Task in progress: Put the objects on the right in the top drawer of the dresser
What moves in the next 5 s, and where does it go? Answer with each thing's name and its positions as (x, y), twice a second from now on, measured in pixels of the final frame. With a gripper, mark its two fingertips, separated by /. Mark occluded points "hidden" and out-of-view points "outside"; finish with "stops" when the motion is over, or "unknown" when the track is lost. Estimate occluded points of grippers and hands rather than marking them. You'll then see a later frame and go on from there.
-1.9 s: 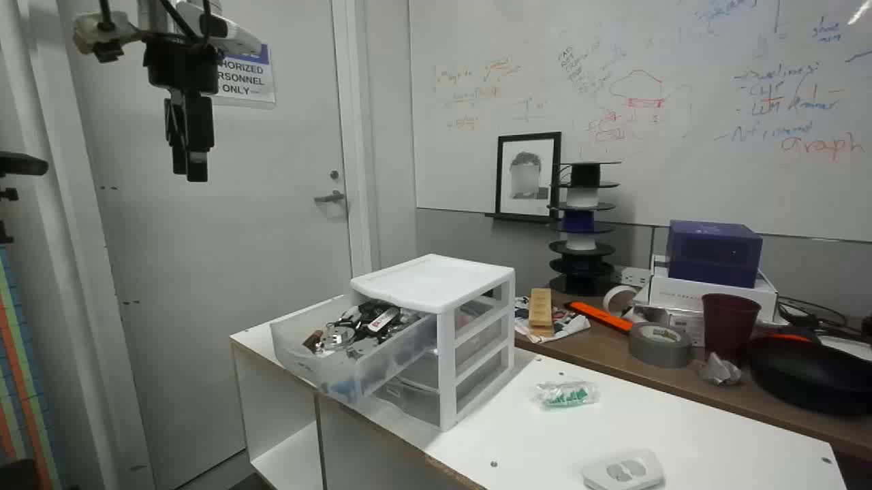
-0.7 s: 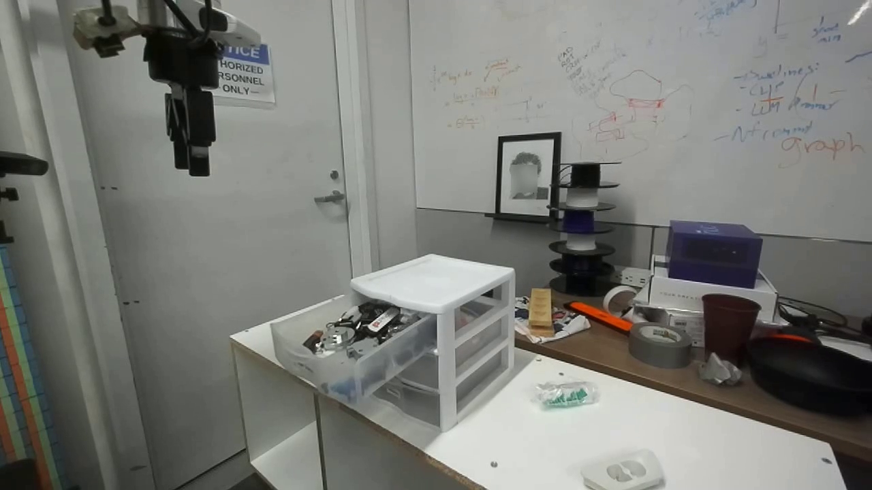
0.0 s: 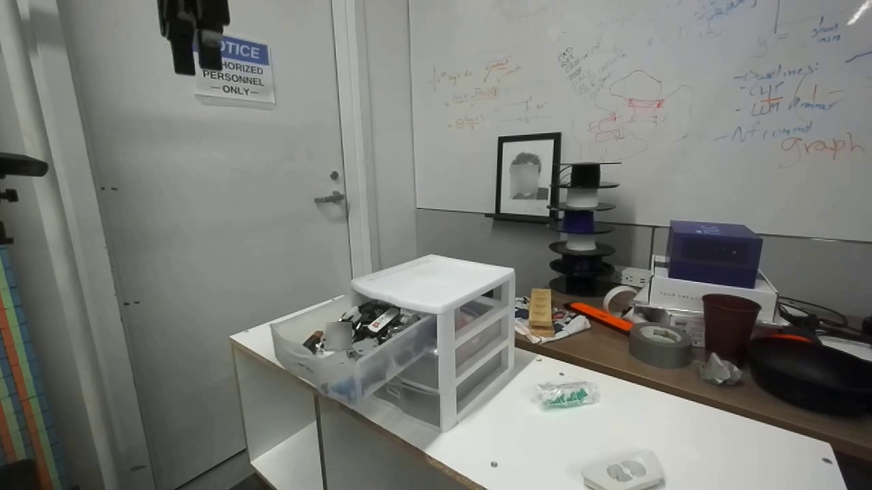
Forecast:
gripper: (213, 72)/(189, 78) outside outside outside outside outside outside/(541, 29) (773, 211)/(644, 188) (683, 309)/(601, 275) (672, 373)/(593, 333) (683, 446)/(599, 390)

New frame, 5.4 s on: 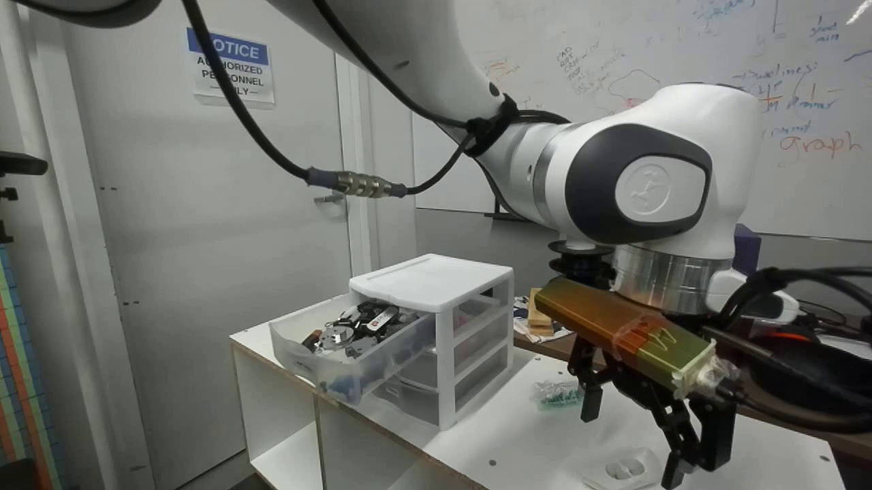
white plastic outlet cover: (623, 472) (624, 474) (625, 476) (626, 475) (626, 454) (607, 354) (499, 268) (361, 258) (313, 294) (324, 310) (338, 308)
gripper: (670, 488)/(591, 427) outside/(608, 459) (650, 487)/(628, 470) (644, 476)/(629, 465) (644, 466)/(631, 456) (644, 369)/(630, 363) (526, 255)/(515, 253) (355, 241)/(347, 240) (329, 289)/(320, 287) (340, 304)/(331, 301) (354, 301)/(346, 298)

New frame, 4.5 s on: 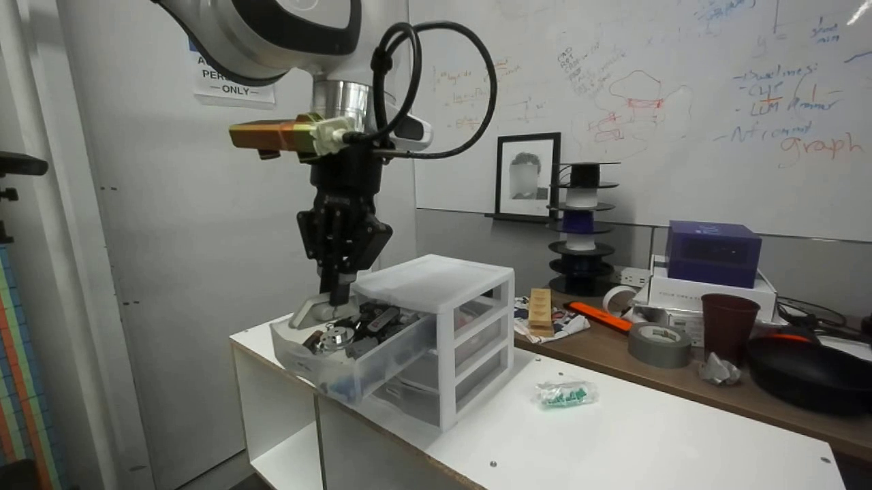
white plastic outlet cover: (323, 310) (337, 308) (352, 312) (351, 339) (349, 351) stops
gripper: (338, 305)/(330, 301) (354, 300)/(346, 298) (361, 298)/(354, 295) (378, 296)/(351, 285) (385, 292)/(346, 276) (519, 260)/(464, 240) (626, 253)/(557, 230) (620, 318)/(562, 288) (616, 360)/(565, 327) (604, 380)/(561, 344) (599, 418)/(558, 377)

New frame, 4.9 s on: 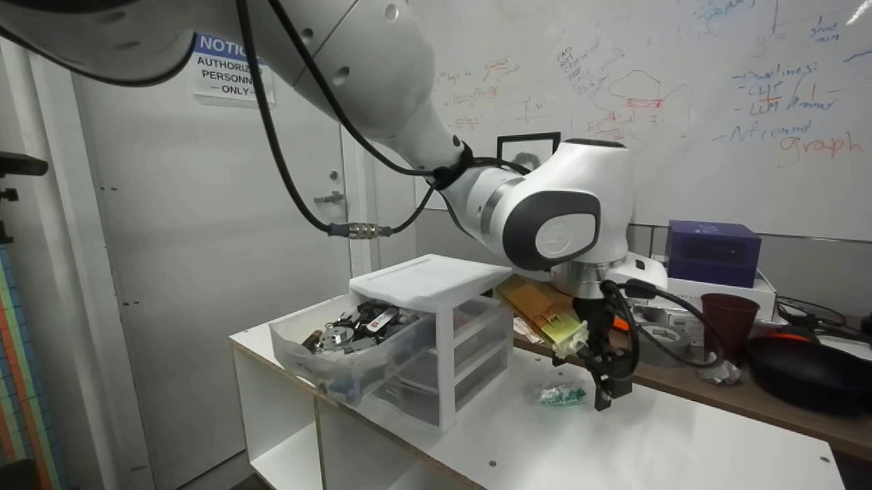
clear bag of green parts: (565, 395) (564, 393) (563, 392) (530, 344) (493, 289) (433, 297) (370, 314) (324, 328) (341, 330) (357, 331) (358, 330)
gripper: (601, 408)/(560, 368) (585, 416)/(561, 391) (573, 402)/(567, 396) (592, 384)/(585, 378) (523, 299)/(515, 296) (396, 272)/(390, 270) (348, 309)/(342, 306) (344, 337)/(339, 334) (374, 334)/(370, 331) (379, 335)/(368, 324) (351, 273)/(329, 256)

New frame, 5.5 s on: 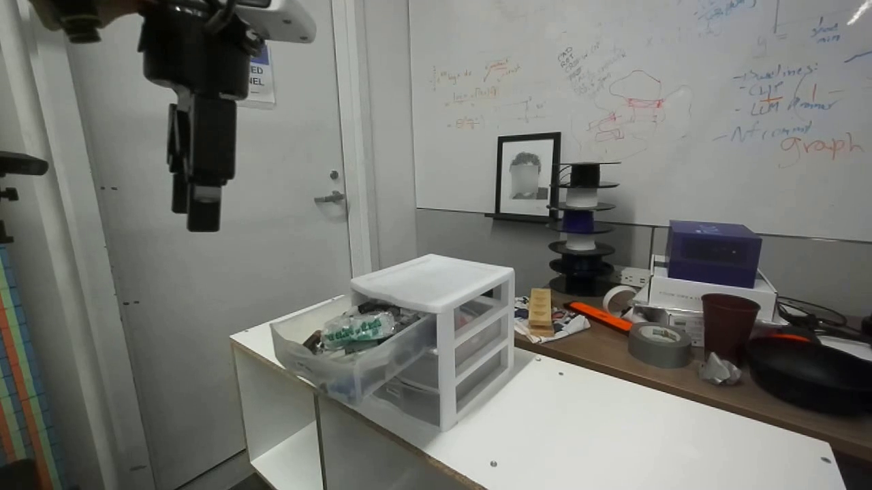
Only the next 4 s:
clear bag of green parts: (358, 329) (358, 329) (358, 329) (358, 329) (381, 321) (405, 312) hidden hidden hidden
translucent plastic drawer: (354, 346) (354, 346) (354, 346) (354, 346) (376, 334) (409, 316) (429, 305) stops
gripper: (205, 230)/(188, 215) (189, 341)/(158, 310) (250, 422)/(202, 384) (298, 443)/(266, 422) (324, 417)/(323, 416) (389, 364)/(389, 364) (427, 350)/(426, 350) (420, 346)/(408, 342) (362, 257)/(321, 248)

